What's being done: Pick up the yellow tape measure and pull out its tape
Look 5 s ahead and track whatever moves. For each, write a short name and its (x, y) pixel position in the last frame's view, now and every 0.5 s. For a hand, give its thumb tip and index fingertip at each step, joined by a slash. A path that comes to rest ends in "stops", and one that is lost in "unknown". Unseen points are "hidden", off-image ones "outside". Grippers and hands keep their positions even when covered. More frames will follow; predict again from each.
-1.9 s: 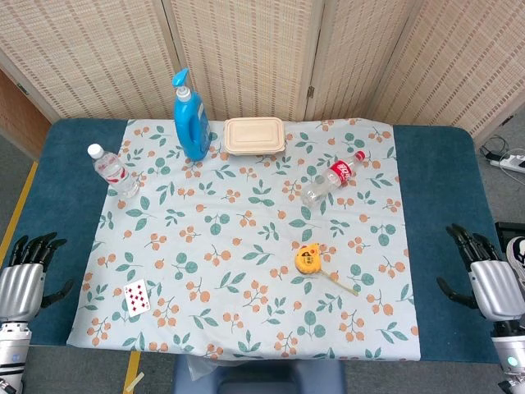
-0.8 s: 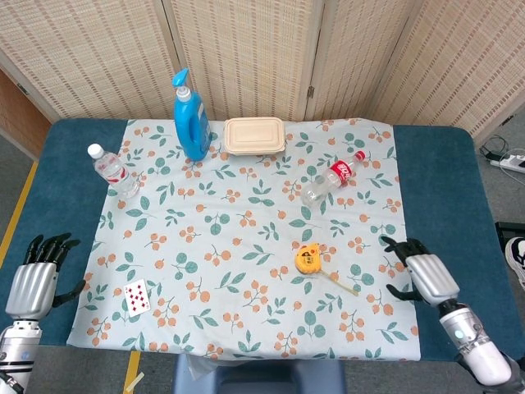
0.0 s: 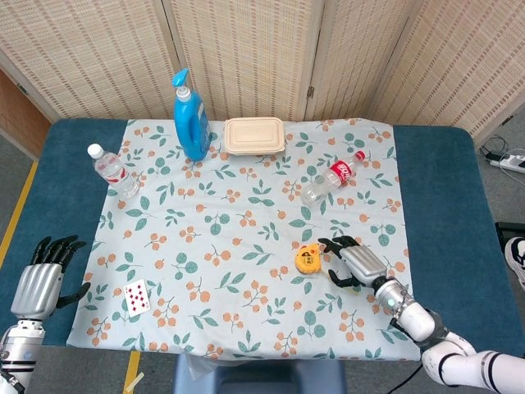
yellow tape measure: (308, 259) (299, 263) (295, 264) (295, 264) (293, 260) (291, 248) (289, 229) (289, 219) (290, 217) (290, 229) (293, 242)
left robot hand: (89, 283)/(86, 243) (86, 283)/(82, 243) (83, 285)/(78, 245) (87, 286)/(82, 245) (84, 287)/(79, 246) (82, 288)/(76, 247) (81, 289)/(75, 248) stops
right robot hand: (329, 270)/(323, 251) (301, 270)/(294, 249) (302, 268)/(290, 234) (310, 282)/(301, 239) (301, 276)/(292, 234) (293, 259)/(286, 218) (294, 230)/(291, 188) (294, 234)/(290, 191) (290, 237)/(284, 196) (288, 248)/(280, 209) (300, 256)/(293, 217)

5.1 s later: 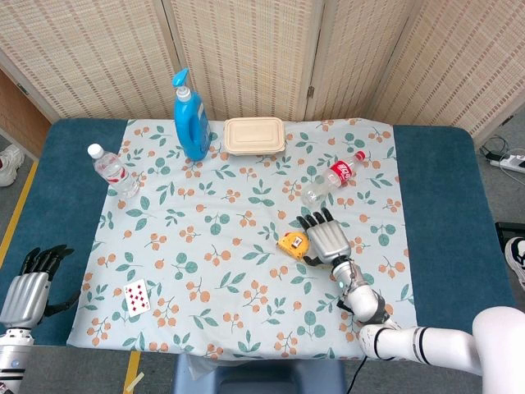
yellow tape measure: (294, 245) (293, 249) (292, 250) (292, 250) (293, 250) (287, 249) (268, 241) (244, 231) (232, 231) stops
left robot hand: (80, 291)/(74, 250) (78, 293)/(71, 251) (78, 293)/(72, 251) (79, 293)/(72, 251) (82, 291)/(75, 249) (108, 274)/(103, 231) (158, 253)/(158, 207) (203, 250)/(207, 200) (226, 250)/(234, 199) (231, 248)/(239, 198) (232, 247)/(239, 199)
right robot hand: (304, 258)/(297, 218) (284, 275)/(273, 235) (283, 273)/(273, 234) (289, 265)/(282, 231) (291, 262)/(285, 232) (285, 261)/(279, 233) (264, 255)/(261, 226) (239, 245)/(240, 215) (229, 246)/(229, 214) stops

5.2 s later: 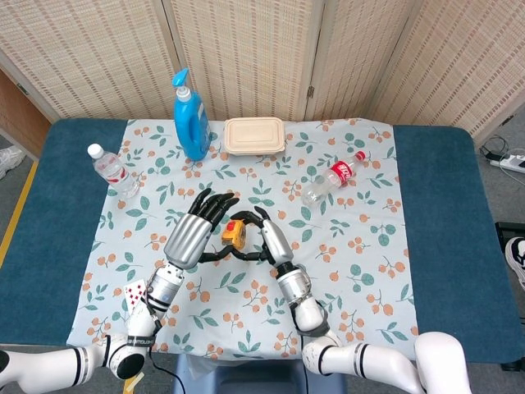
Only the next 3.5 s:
yellow tape measure: (234, 234) (234, 235) (234, 234) (235, 231) (239, 230) (251, 228) (282, 229) (307, 231)
left robot hand: (232, 246)/(239, 199) (229, 245)/(235, 202) (223, 240)/(228, 207) (217, 233)/(223, 220) (211, 227)/(214, 221) (189, 219)/(190, 216) (143, 212)/(145, 208) (115, 209)/(116, 204)
right robot hand: (231, 249)/(231, 218) (230, 249)/(231, 218) (229, 247)/(231, 218) (229, 244)/(232, 215) (233, 242)/(235, 213) (245, 241)/(248, 212) (277, 241)/(279, 213) (302, 243)/(303, 215)

